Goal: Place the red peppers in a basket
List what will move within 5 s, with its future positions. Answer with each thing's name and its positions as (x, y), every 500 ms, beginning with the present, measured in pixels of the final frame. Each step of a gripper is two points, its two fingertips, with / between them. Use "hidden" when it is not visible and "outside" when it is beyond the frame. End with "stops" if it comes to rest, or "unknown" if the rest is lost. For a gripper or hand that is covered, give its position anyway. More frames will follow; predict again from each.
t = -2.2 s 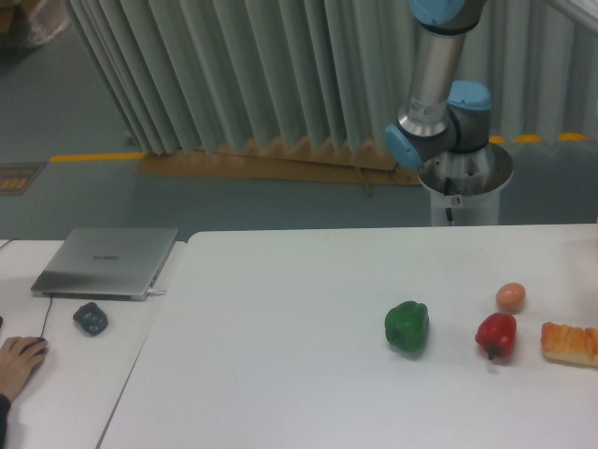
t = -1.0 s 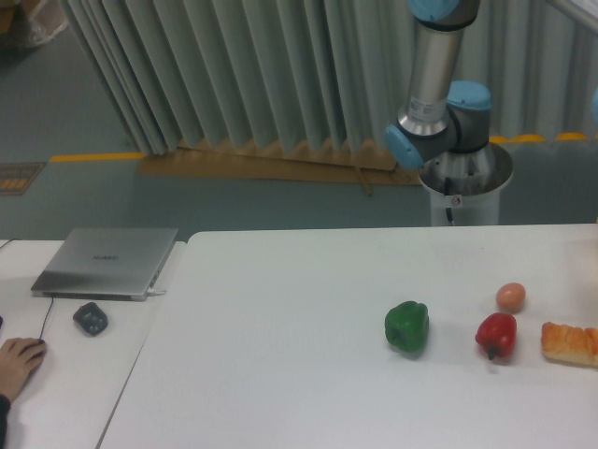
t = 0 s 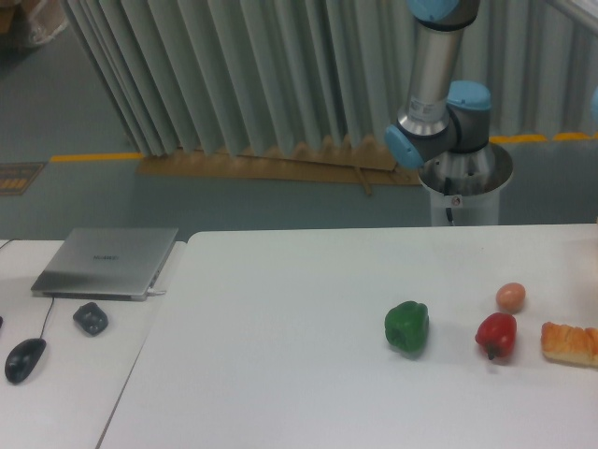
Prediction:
gripper: outside outside outside outside outside outside outside/(564, 275) (526, 308)/(471, 292) (515, 323)/(462, 312) (516, 333)/(464, 321) (530, 337)/(478, 325)

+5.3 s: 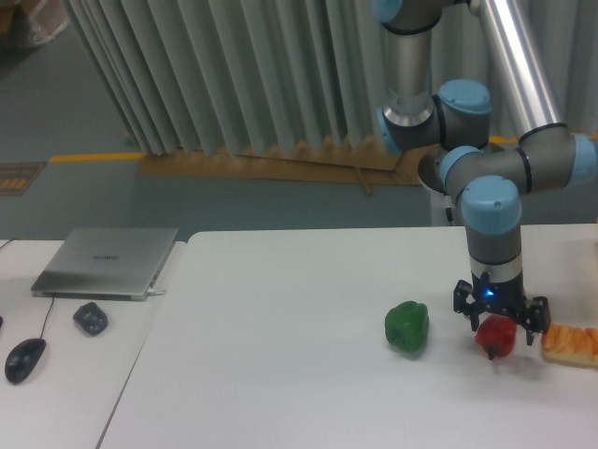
gripper: (529, 342)/(478, 329) (514, 351)/(488, 344) (515, 343)/(491, 336) (548, 312)/(524, 304) outside outside outside outside outside outside outside

